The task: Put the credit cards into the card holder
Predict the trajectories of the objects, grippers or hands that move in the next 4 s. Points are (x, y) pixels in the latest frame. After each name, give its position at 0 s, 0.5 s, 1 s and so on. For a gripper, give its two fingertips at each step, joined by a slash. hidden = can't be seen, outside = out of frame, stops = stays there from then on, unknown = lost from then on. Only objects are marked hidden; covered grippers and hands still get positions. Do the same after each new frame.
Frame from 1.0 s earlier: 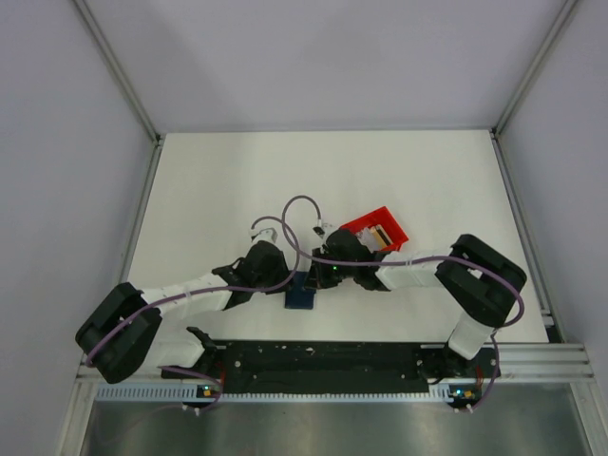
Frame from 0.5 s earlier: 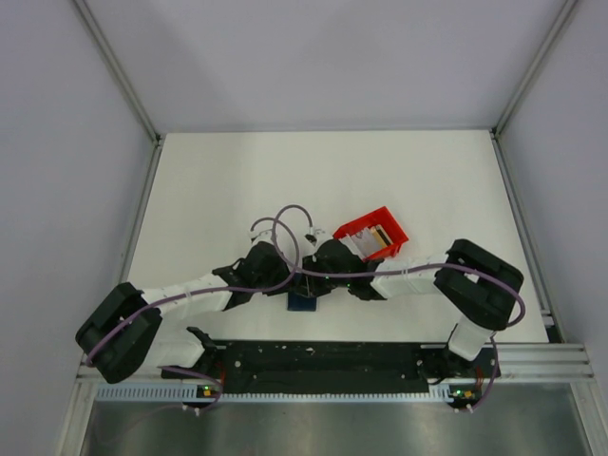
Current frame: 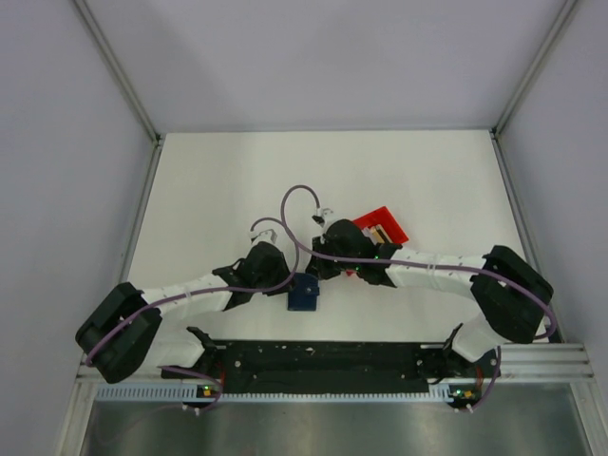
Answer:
robot's left gripper: (289, 285)/(295, 283) (288, 285)/(295, 283) (288, 285)/(295, 283) (288, 285)/(294, 283) (287, 284)/(293, 282) (287, 283)/(293, 282) (287, 283)/(294, 281) (270, 276)/(298, 269) (257, 261)/(286, 252)
robot's right gripper: (307, 270)/(307, 270) (313, 288)/(313, 288) (309, 289)/(309, 289) (307, 289)/(307, 289) (305, 288)/(305, 288) (306, 289)/(306, 289) (305, 289)/(305, 289) (309, 260)/(324, 255) (398, 224)/(429, 232)

